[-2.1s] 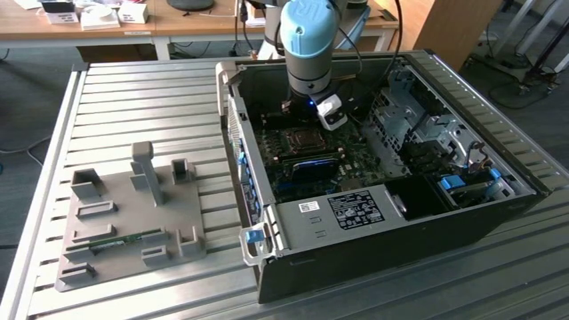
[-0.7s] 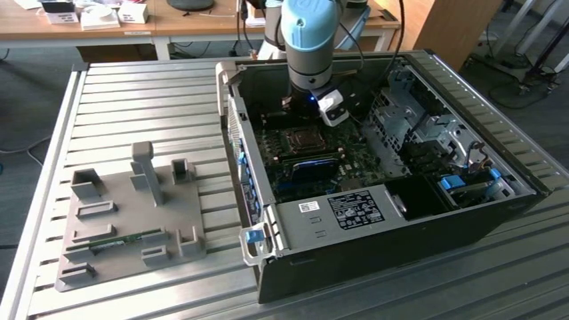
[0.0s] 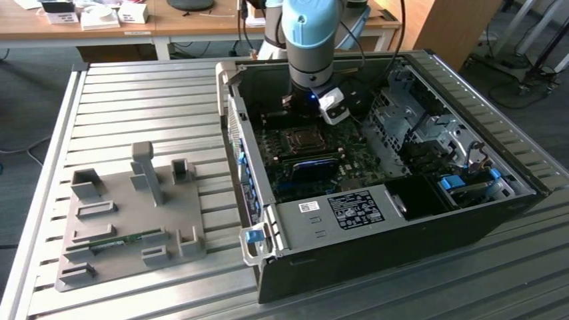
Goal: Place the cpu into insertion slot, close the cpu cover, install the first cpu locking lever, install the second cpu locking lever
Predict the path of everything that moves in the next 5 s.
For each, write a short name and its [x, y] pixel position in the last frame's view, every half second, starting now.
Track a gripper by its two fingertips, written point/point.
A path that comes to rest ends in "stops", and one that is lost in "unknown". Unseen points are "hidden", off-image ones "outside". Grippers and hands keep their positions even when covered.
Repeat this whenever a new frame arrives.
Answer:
metal cpu cover: [301, 125] [301, 125] [302, 126] [302, 127] [303, 129] [303, 131] [303, 133] [303, 135] stops
gripper: [314, 118]/[313, 118] [313, 116]/[313, 116] [311, 118]/[311, 118] [310, 122]/[310, 122] [307, 126]/[307, 126] [305, 129]/[305, 129] stops

